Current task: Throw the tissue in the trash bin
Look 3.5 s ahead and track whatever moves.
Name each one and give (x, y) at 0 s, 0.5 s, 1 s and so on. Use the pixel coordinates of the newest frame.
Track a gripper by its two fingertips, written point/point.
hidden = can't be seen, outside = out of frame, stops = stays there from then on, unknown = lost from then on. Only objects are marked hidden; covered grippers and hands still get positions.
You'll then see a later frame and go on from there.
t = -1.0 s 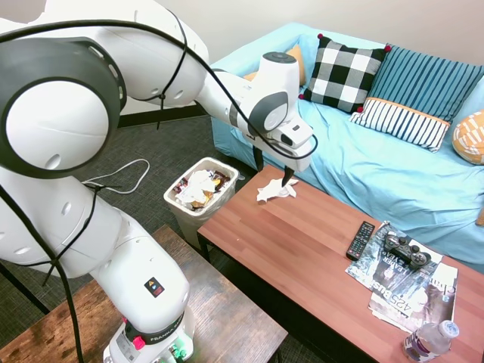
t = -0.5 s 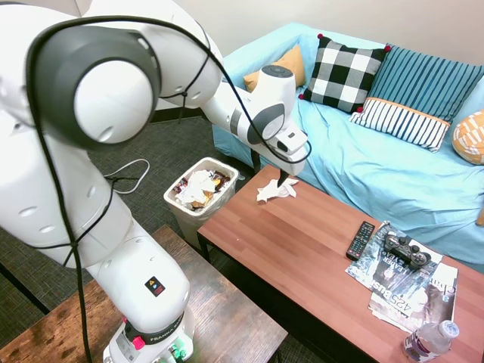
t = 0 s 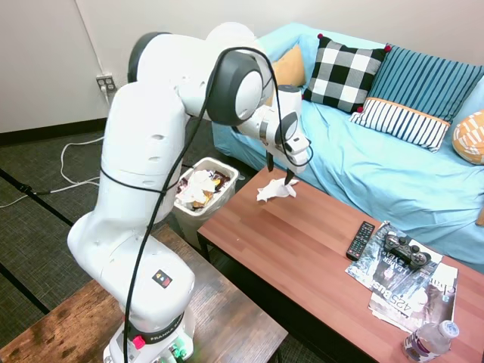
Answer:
crumpled white tissue: (276, 190) (276, 190) (276, 190) (277, 191) (277, 191) (273, 181) (240, 164) (210, 174)
robot gripper: (271, 172)/(286, 185) (274, 177)/(287, 190) (272, 184)/(284, 197) (274, 186)/(283, 195) (276, 187)/(281, 192) (274, 177)/(276, 180) (239, 161)/(241, 164) (208, 168)/(211, 172)

